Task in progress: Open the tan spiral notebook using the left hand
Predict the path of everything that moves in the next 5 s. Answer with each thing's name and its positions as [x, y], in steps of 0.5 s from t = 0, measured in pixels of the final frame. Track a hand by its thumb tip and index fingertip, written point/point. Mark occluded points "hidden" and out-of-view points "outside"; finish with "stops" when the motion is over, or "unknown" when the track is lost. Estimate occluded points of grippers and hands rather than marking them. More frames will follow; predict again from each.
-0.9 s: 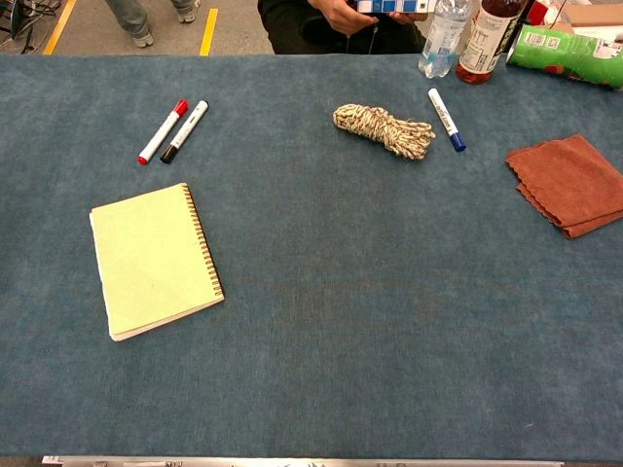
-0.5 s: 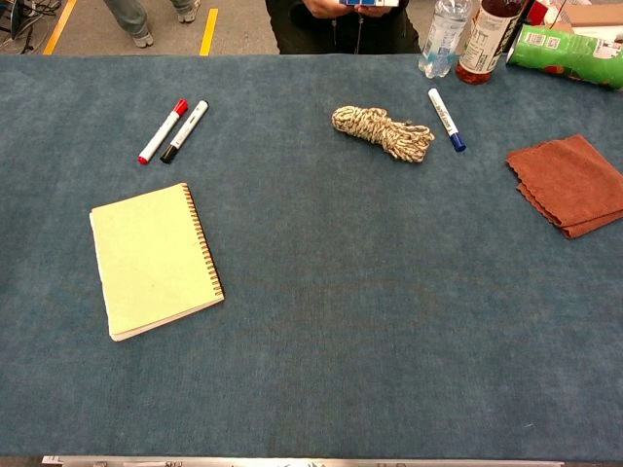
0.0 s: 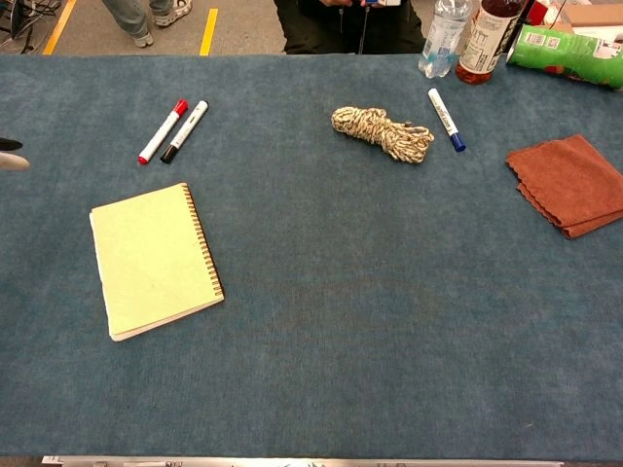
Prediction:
tan spiral notebook: [154, 260] [154, 260] [154, 260] [154, 260] [157, 259] [165, 257] [180, 256] [187, 253] [187, 249] [187, 246] [181, 244]
left robot hand: [0, 226]/[28, 164] [68, 258]/[116, 211] [85, 266]/[132, 222] [88, 271]/[134, 229] [104, 267]/[149, 225] [115, 266]/[156, 229] [131, 267]/[150, 251] [150, 262]/[160, 257] [172, 254]/[189, 248] [182, 247]/[194, 239] [163, 237]/[164, 233]

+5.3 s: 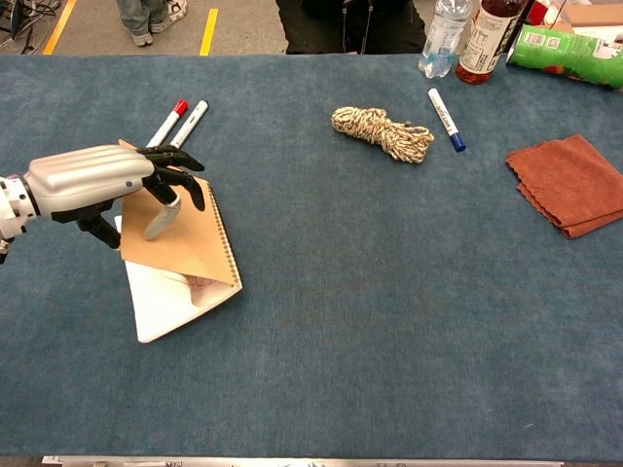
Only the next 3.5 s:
tan spiral notebook: [174, 246] [185, 261] [194, 261] [214, 268] [221, 275] stops
left robot hand: [144, 238]/[147, 237] [198, 266]/[200, 269] [237, 274]/[242, 278] [281, 291]/[314, 286] [312, 292]/[378, 243] [285, 270]/[349, 208] [146, 218]/[186, 145] outside

